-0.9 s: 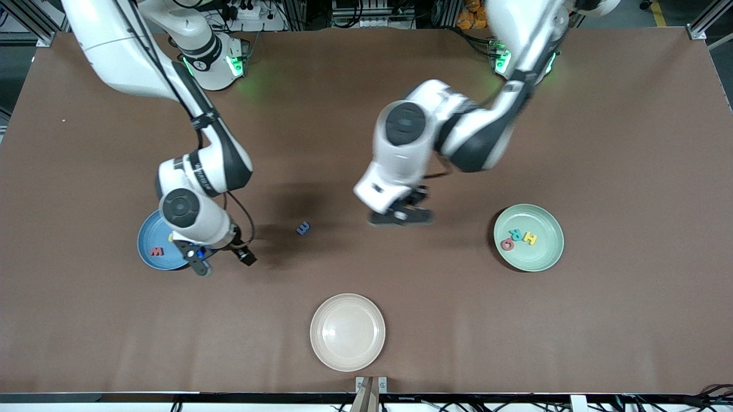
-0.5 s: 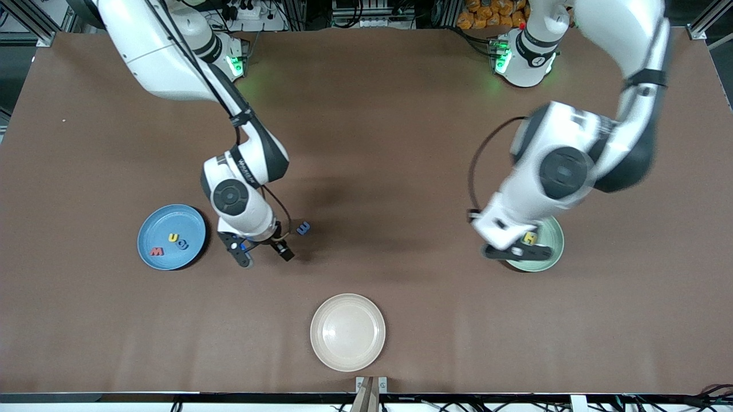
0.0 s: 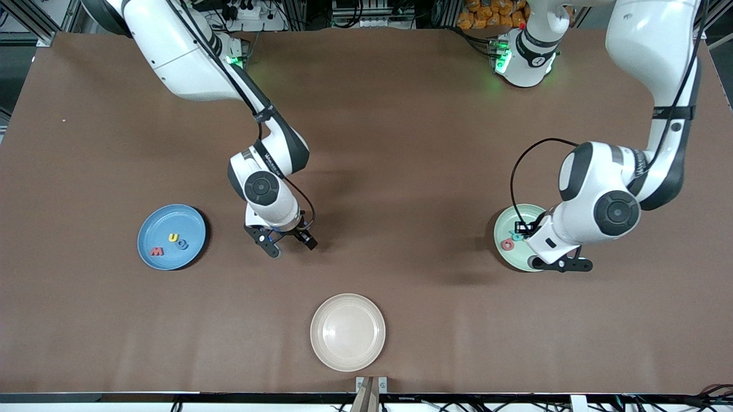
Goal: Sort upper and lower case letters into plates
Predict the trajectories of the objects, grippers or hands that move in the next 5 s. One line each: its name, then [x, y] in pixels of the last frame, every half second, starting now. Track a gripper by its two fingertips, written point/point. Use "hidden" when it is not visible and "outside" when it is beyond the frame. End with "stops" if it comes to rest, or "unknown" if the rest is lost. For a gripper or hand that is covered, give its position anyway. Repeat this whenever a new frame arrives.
small blue lowercase letter: hidden hidden hidden hidden hidden [189, 235] [170, 231] [158, 231] stops
robot's left gripper: [523, 233]/[536, 233] [524, 237]/[539, 237] [540, 238]/[576, 236] [591, 205]/[636, 202] [622, 182]/[671, 177] [626, 174]/[676, 169] [627, 170]/[677, 164] [627, 170]/[677, 164] [627, 170]/[677, 164] [626, 170]/[676, 164] [618, 163]/[666, 159]
robot's right gripper: [290, 223]/[310, 243] [292, 219]/[313, 237] [295, 223]/[312, 237] [302, 228]/[308, 233] [283, 233]/[289, 238] [207, 236]/[214, 242] [162, 225]/[169, 230] [145, 220]/[157, 228] [139, 218]/[165, 234] [139, 209]/[169, 223] [157, 191]/[189, 201]

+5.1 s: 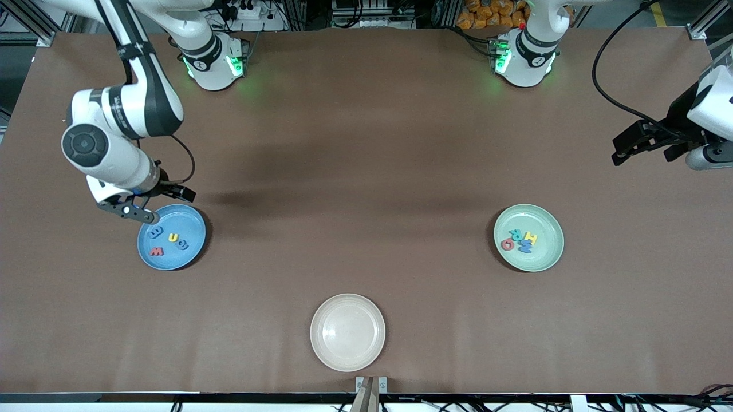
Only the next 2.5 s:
robot's right gripper: [157, 188]/[189, 198] [138, 183]/[172, 192] [101, 166]/[142, 171] [50, 141]/[99, 140] [42, 142]/[92, 141] [36, 143]/[87, 141]

